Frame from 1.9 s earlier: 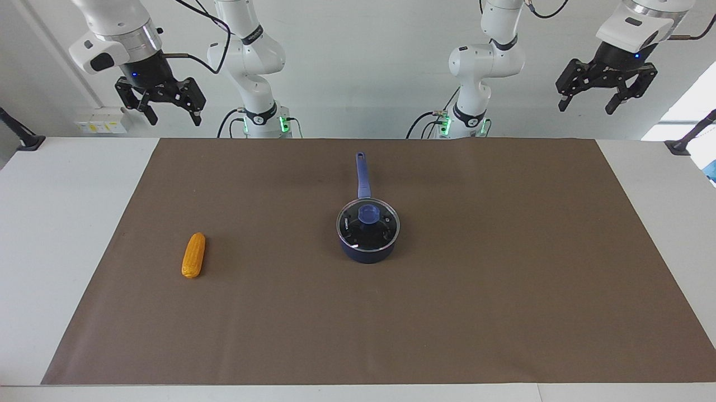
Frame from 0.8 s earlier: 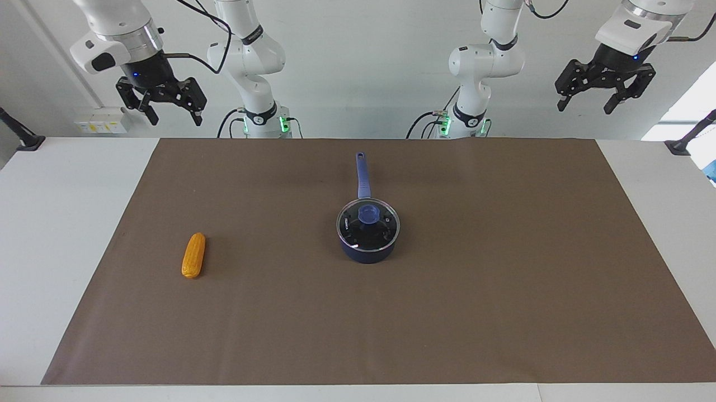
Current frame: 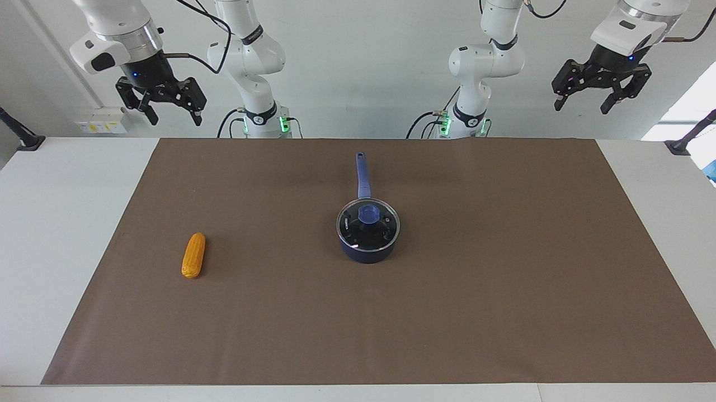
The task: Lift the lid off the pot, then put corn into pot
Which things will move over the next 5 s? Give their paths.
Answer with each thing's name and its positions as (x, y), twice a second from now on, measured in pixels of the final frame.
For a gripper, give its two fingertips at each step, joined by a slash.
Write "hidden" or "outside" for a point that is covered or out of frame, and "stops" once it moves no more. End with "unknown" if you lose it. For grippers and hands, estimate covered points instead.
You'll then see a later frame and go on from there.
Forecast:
robot's left gripper: (560, 107)/(604, 110) (560, 108)/(604, 110) (562, 110)/(606, 112) (552, 115)/(597, 119) (525, 135)/(570, 140) (463, 158)/(504, 162) (406, 182)/(443, 186) (371, 206)/(405, 208) (353, 207)/(387, 210) (354, 213)/(386, 215) (358, 215)/(382, 216)
robot's right gripper: (156, 122)/(197, 123) (157, 121)/(197, 122) (159, 122)/(199, 122) (159, 122)/(200, 122) (157, 122)/(198, 123) (157, 132)/(197, 132) (161, 165)/(199, 166) (172, 243)/(206, 245) (167, 267)/(200, 269) (174, 268)/(202, 270) (180, 270)/(194, 271)

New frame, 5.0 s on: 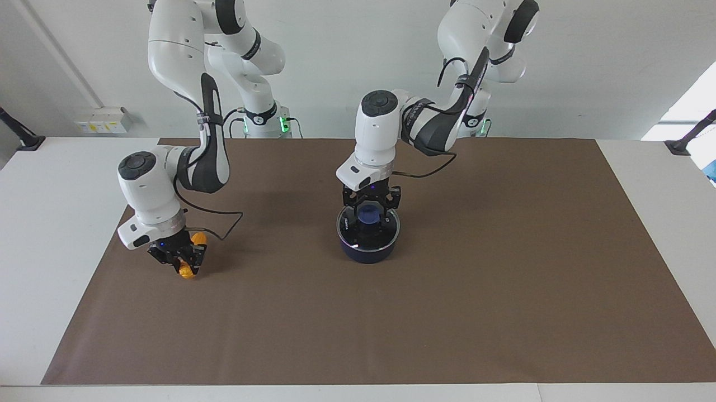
yellow corn cob: (192, 256) (198, 227) (213, 203) (235, 184) (308, 201) (356, 216) (367, 221) (366, 221) (366, 222) (370, 228) (377, 230)
glass lid with blue knob: (368, 223) (369, 223) (398, 220) (435, 219) (485, 234) (526, 244) (538, 251) (536, 258) (535, 261) stops
robot's left gripper: (357, 214)/(383, 216) (360, 215)/(380, 217) (362, 211)/(383, 212) (425, 208)/(448, 208) (479, 225)/(502, 227) (521, 235)/(544, 238) (538, 241)/(561, 244) (530, 250)/(551, 253) (532, 253)/(553, 256) (530, 256)/(550, 259) (528, 256)/(548, 259)
robot's right gripper: (180, 270)/(194, 271) (184, 242)/(199, 244) (193, 204)/(208, 207) (221, 197)/(235, 201) (298, 213)/(310, 218) (344, 228)/(357, 232) (354, 238)/(368, 239) (360, 235)/(374, 233) (360, 235)/(374, 234) (357, 235)/(380, 232) (338, 236)/(373, 232)

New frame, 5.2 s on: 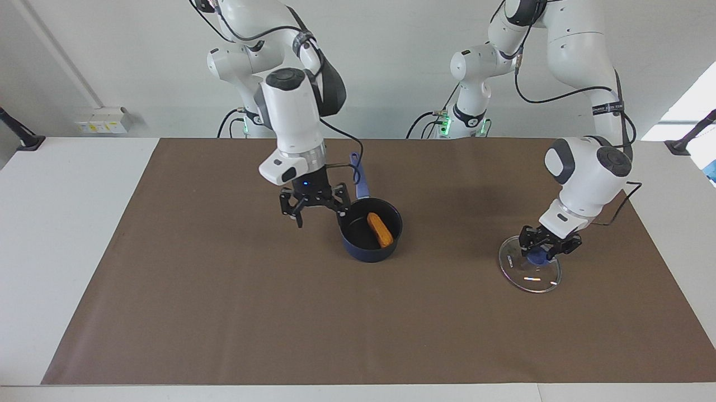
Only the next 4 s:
robot's left gripper: (526, 255)/(548, 259) (530, 251)/(564, 256) (556, 200)/(598, 205) (571, 154)/(616, 159) (566, 132)/(612, 137) (561, 118)/(608, 123) (566, 109)/(612, 114) stops
robot's right gripper: (305, 226)/(341, 224) (212, 173)/(251, 173) (157, 143)/(199, 143) (157, 141)/(198, 142) (158, 140)/(199, 141) (158, 133)/(199, 133) stops

